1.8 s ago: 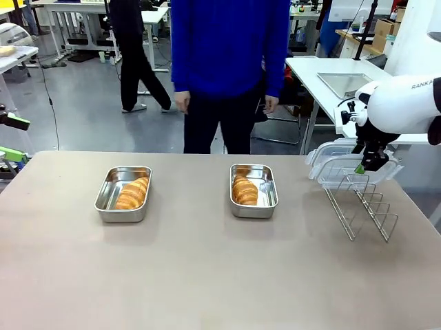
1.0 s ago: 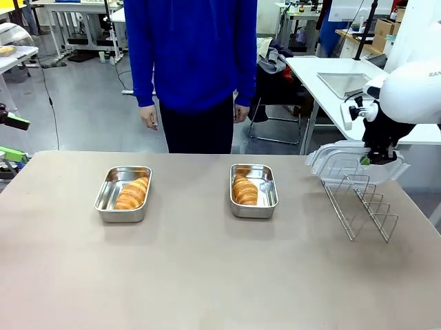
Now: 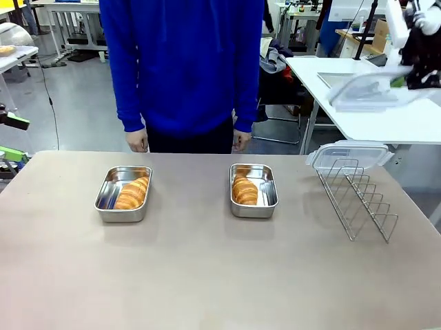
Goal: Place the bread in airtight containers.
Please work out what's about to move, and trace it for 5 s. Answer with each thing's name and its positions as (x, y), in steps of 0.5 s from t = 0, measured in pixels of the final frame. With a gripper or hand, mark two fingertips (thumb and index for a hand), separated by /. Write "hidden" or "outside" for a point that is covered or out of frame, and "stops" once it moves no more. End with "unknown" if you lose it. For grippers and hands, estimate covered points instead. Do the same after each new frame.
clear plastic lid: (382, 89) (320, 88) (294, 103) (294, 103) (294, 102) (292, 101) (289, 98) (286, 95) (249, 95) (178, 125) (128, 172)
hand on the left: (145, 146)/(143, 152) (150, 149)/(145, 154) (146, 149)/(142, 154) (194, 134)/(193, 141) (241, 119)/(244, 128) (267, 109)/(273, 120) (262, 107)/(269, 118) (257, 105)/(265, 116) (234, 101)/(242, 116) (159, 114)/(145, 132) (107, 165)/(93, 177)
hand on the right: (236, 144)/(234, 151) (240, 148)/(240, 153) (243, 149)/(243, 154) (267, 124)/(269, 129) (291, 99)/(295, 104) (305, 83)/(308, 91) (305, 80)/(304, 94) (305, 78)/(300, 97) (283, 83)/(273, 105) (202, 122)/(209, 135) (153, 166)/(161, 181)
robot's right gripper: (393, 87)/(394, 91) (345, 78)/(346, 82) (306, 95)/(308, 99) (304, 94)/(306, 98) (304, 95)/(306, 99) (304, 95)/(306, 99) (304, 95)/(306, 99) (302, 82)/(315, 112) (337, 65)/(343, 96) (399, 87)/(400, 109) (420, 119)/(418, 135)

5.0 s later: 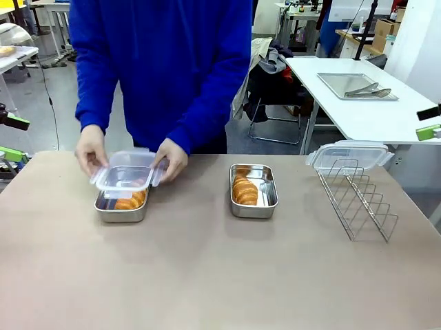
clear plastic lid: (128, 172) (126, 178) (124, 184) stops
hand on the left: (107, 165)/(93, 177) (105, 172)/(90, 184) (103, 179)/(87, 190) (103, 183)/(89, 192) (103, 184)/(93, 190) (110, 180)/(102, 186) (136, 159)/(131, 170) (135, 158)/(132, 169) (133, 155)/(128, 168) (131, 152)/(124, 167) (131, 139)/(126, 148)
hand on the right: (153, 166)/(161, 181) (150, 172)/(161, 186) (148, 179)/(161, 191) (147, 182)/(158, 193) (147, 183)/(153, 192) (146, 184)/(151, 191) (145, 184)/(152, 190) (142, 184)/(148, 192) (129, 186)/(130, 199) (116, 187)/(111, 207) (198, 146)/(199, 154)
robot's right gripper: (420, 119)/(418, 135) (427, 121)/(425, 137) (426, 124)/(424, 140) (426, 124)/(424, 140) (426, 124)/(425, 140) (426, 124)/(425, 140) (426, 124)/(425, 140) (425, 124)/(424, 140) (386, 126)/(380, 150) (361, 136)/(364, 164) (351, 132)/(357, 158)

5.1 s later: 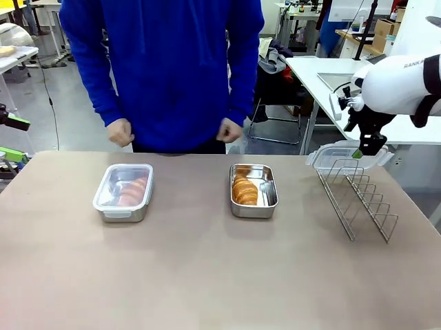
clear plastic lid: (349, 156) (349, 156) (349, 156) (358, 136) (373, 102) (371, 83) (345, 87) (319, 92) (303, 94) (303, 94) (299, 101)
hand on the left: (132, 136)/(127, 143) (130, 151)/(125, 155) outside outside outside (168, 142)/(165, 146) (208, 127)/(207, 132) (248, 112)/(250, 118) (272, 102)/(276, 109) (273, 101)/(276, 108) (269, 106)/(272, 114)
hand on the right: (220, 136)/(222, 140) (227, 131)/(227, 136) (227, 131)/(228, 137) (230, 135)/(230, 141) (235, 140)/(234, 145) (248, 135)/(246, 141) (272, 115)/(270, 126) (295, 96)/(295, 110) (311, 83)/(309, 100) (314, 80)/(309, 98) (313, 87)/(307, 104)
robot's right gripper: (349, 133)/(356, 158) (351, 148)/(353, 155) (355, 149)/(357, 154) (361, 146)/(362, 149) (382, 111)/(383, 115) (383, 56)/(385, 61) (320, 86)/(322, 91) (315, 89)/(317, 95) (315, 89)/(318, 95) (316, 90)/(319, 95) (317, 72)/(329, 103)

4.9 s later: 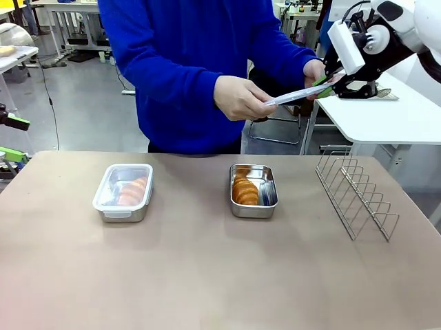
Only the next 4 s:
clear plastic lid: (303, 93) (282, 130) (261, 166) (253, 182) stops
hand on the left: (273, 100)/(277, 108) (255, 130)/(253, 140) (237, 161)/(230, 173) (231, 173)/(222, 186) (232, 174)/(224, 188) (236, 177)/(231, 192) (253, 187)/(256, 209) (257, 194)/(255, 211) (170, 136)/(164, 143)
hand on the right: (316, 78)/(309, 97) (298, 119)/(299, 133) (280, 160)/(290, 169) (273, 176)/(284, 185) (273, 177)/(281, 186) (269, 175)/(275, 185) (248, 163)/(255, 175) (247, 155)/(252, 167) (265, 140)/(267, 146)
robot's right gripper: (314, 74)/(327, 104) (361, 48)/(366, 84) outside outside outside stops

